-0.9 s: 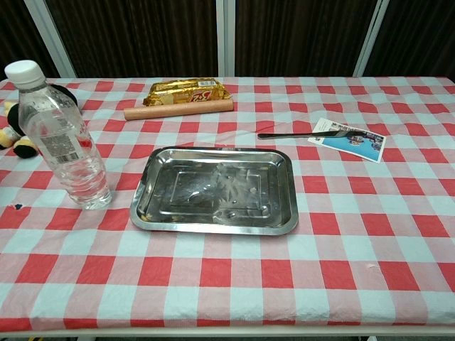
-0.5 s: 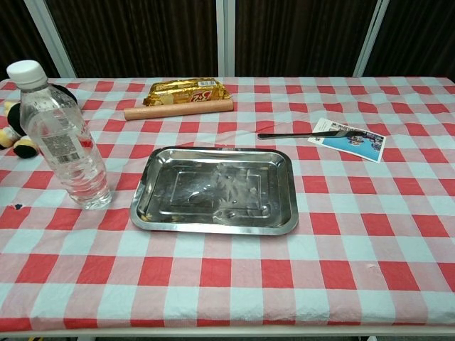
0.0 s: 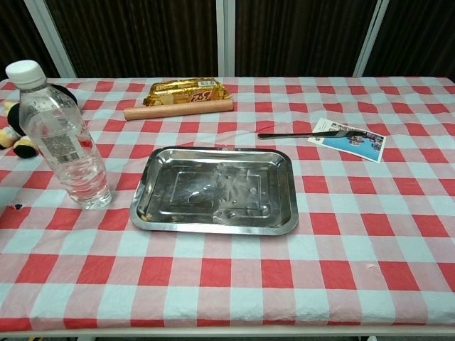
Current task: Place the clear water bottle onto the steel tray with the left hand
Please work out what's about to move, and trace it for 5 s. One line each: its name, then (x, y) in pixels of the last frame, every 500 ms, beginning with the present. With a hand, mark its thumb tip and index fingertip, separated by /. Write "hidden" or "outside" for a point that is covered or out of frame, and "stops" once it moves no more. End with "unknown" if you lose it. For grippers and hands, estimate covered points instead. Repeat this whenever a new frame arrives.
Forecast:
clear water bottle: (63, 141) (63, 141) (82, 136) (58, 142) (61, 47) (71, 21) (71, 75) (66, 50) (65, 28) (101, 57) (174, 96)
left robot hand: outside (64, 161)/(51, 91) (97, 150)/(87, 89) (87, 139)/(77, 111) (89, 32)/(76, 18) (96, 2)/(82, 0) (101, 66)/(91, 45) (97, 40)/(85, 19) (95, 12)/(83, 0) (133, 46)/(122, 17) (209, 96)/(200, 64)

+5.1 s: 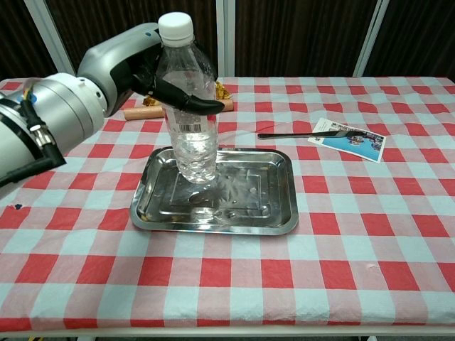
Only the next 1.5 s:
clear water bottle: (188, 104) (191, 137) (196, 140) (196, 140)
left robot hand: (224, 107)/(216, 74) (224, 139)/(217, 107) (227, 146)/(230, 90) (210, 54)/(209, 26)

